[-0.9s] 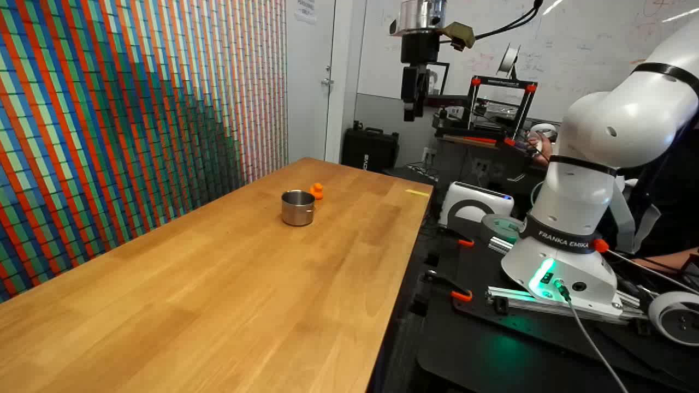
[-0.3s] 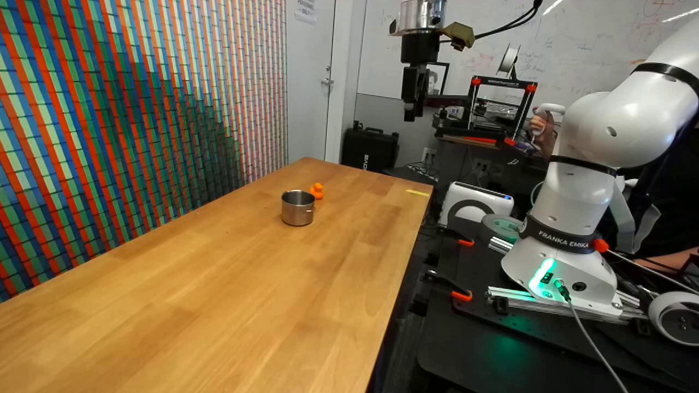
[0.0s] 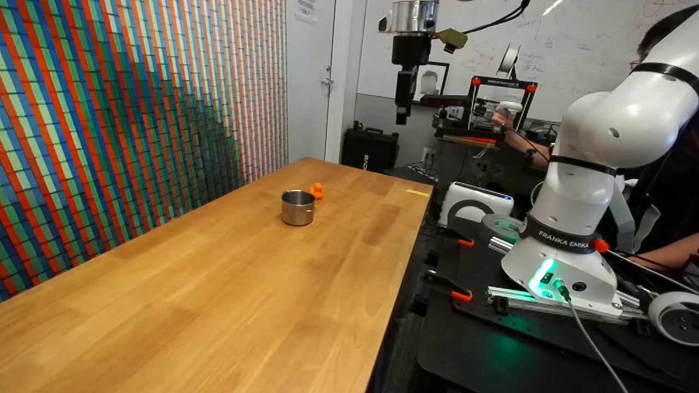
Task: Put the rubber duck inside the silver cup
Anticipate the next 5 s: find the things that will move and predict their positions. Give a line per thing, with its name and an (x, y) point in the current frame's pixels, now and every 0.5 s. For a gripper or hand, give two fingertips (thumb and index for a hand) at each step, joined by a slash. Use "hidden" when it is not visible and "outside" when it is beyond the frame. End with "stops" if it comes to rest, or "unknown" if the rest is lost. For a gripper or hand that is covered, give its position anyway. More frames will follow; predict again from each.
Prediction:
orange rubber duck: (317, 191) (317, 191) (317, 191) (317, 191) (316, 191) (313, 187) (303, 177) (300, 174) (300, 192) (299, 208) (299, 211)
human hand on the left: (503, 111)/(493, 118) (468, 116)/(460, 123) (452, 121)/(443, 127) (444, 137)/(437, 141) (441, 138)/(435, 142) (449, 132)/(441, 137) (464, 119)/(455, 125) (462, 127)/(453, 133) (454, 127)/(445, 132) (470, 97)/(461, 102) (499, 84)/(488, 90)
gripper: (405, 116)/(400, 124) (364, 140)/(358, 151) (344, 159)/(334, 170) (327, 173)/(317, 185) (323, 189)/(315, 200) (320, 196)/(315, 202) (310, 183)/(305, 187) (307, 174)/(302, 178) (311, 196)/(306, 201) (300, 193)/(290, 202) (298, 139)/(286, 146)

